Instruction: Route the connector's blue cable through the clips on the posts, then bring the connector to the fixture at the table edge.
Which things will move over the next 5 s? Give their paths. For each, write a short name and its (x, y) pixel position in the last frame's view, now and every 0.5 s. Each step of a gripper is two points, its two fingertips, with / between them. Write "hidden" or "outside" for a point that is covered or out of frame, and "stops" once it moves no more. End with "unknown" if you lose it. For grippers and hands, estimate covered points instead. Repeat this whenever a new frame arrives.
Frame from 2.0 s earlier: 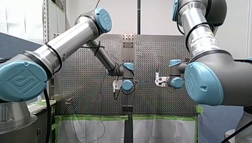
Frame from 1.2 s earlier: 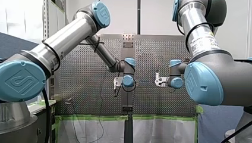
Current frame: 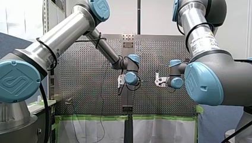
thin blue cable with connector: (104, 96) (104, 96) (104, 96) (104, 95) (104, 95) (104, 94) (104, 94) (104, 94) (104, 94) (106, 93) (108, 91)
left gripper: (133, 78)/(133, 81) (134, 77)/(133, 81) (135, 76)/(134, 80) (133, 72)/(133, 75) (130, 66)/(130, 70) (129, 60)/(130, 63) (126, 54)/(127, 57) (121, 61)/(122, 64) (116, 73)/(116, 76) (111, 81)/(111, 84) (107, 85)/(107, 88)
right gripper: (163, 81)/(163, 83) (163, 81)/(163, 83) (163, 81)/(163, 83) (163, 81)/(163, 83) (163, 81)/(163, 83) (163, 81)/(163, 83) (163, 81)/(163, 83) (163, 81)/(163, 83) (163, 79)/(163, 82) (165, 75)/(165, 77) (168, 68)/(168, 70)

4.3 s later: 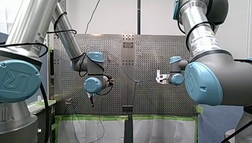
thin blue cable with connector: (105, 94) (107, 92) (109, 89) (111, 88) (113, 87) (114, 87) stops
left gripper: (113, 80)/(113, 83) (109, 83)/(109, 86) (105, 87)/(105, 90) (102, 90)/(102, 92) (102, 90)/(102, 93) (103, 90)/(103, 93) stops
right gripper: (163, 78)/(163, 80) (167, 71)/(167, 73) (170, 64)/(170, 66) (174, 58)/(174, 61) (180, 59)/(180, 61) (183, 59)/(183, 62) (184, 60)/(184, 62) (186, 59)/(186, 62) stops

